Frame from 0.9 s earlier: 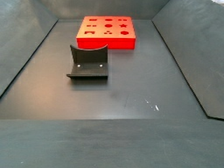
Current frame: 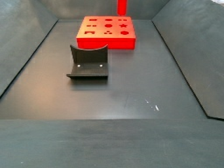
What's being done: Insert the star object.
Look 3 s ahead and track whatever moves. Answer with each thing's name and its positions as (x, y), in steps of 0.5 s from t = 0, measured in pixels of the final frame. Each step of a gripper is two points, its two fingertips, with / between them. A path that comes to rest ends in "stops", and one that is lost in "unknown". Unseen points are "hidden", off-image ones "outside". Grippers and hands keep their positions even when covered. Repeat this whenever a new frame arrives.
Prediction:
red star peg: (122, 5) (122, 11) (123, 14) (124, 16) (124, 19) (124, 22) (124, 24)
robot gripper: outside outside (120, 12)/(128, 12) (120, 14)/(128, 14) (120, 18)/(128, 17) (120, 22)/(128, 21) (120, 24)/(128, 24)

